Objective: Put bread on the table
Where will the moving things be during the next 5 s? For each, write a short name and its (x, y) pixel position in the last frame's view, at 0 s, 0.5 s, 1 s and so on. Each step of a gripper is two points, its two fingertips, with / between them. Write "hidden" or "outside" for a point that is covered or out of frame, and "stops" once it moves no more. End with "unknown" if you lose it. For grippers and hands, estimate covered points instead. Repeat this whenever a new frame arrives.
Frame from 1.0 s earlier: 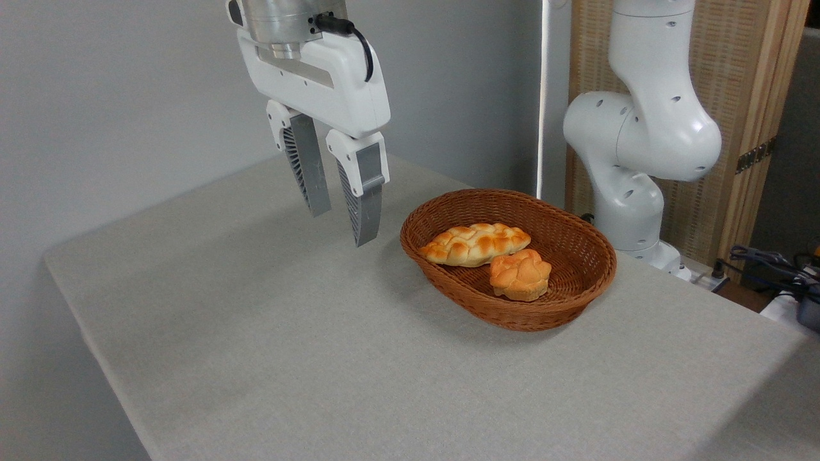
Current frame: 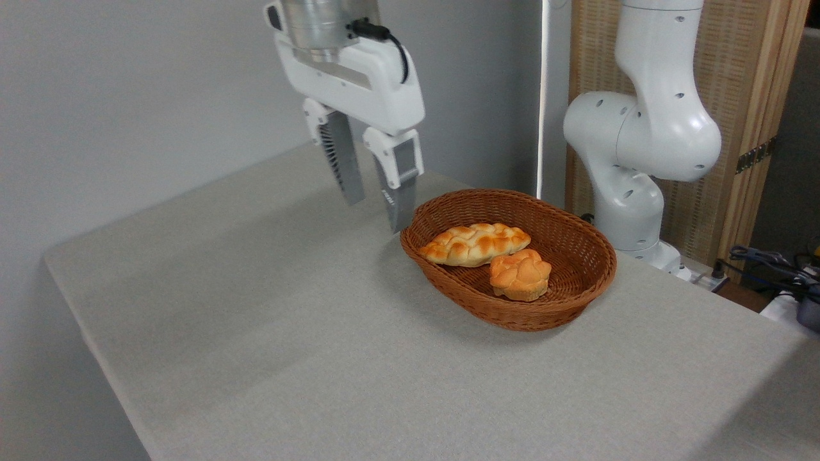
long braided bread loaf: (475, 245) (475, 245) (475, 245) (475, 245) (475, 245) (475, 244) (460, 212) (418, 214) (361, 245) (315, 277) (314, 310)
white gripper with gray fingers: (355, 201)/(402, 229) (401, 207)/(431, 237) (447, 213)/(460, 245) (452, 225)/(464, 259) (456, 237)/(468, 268) (458, 242)/(466, 261) (442, 210)/(450, 226) (399, 212)/(411, 228) (340, 242)/(358, 261) (291, 264)/(315, 286) (280, 251)/(308, 280)

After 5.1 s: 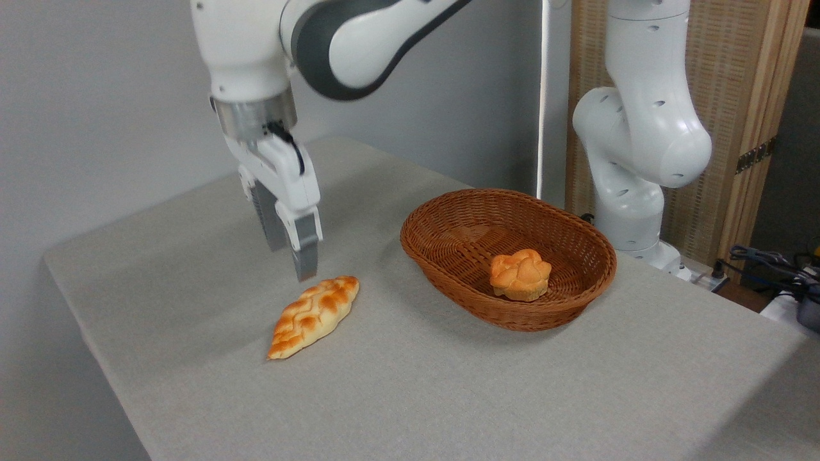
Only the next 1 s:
white gripper with gray fingers: (278, 248)/(306, 279) (285, 206)/(325, 236) (296, 206)/(343, 236)

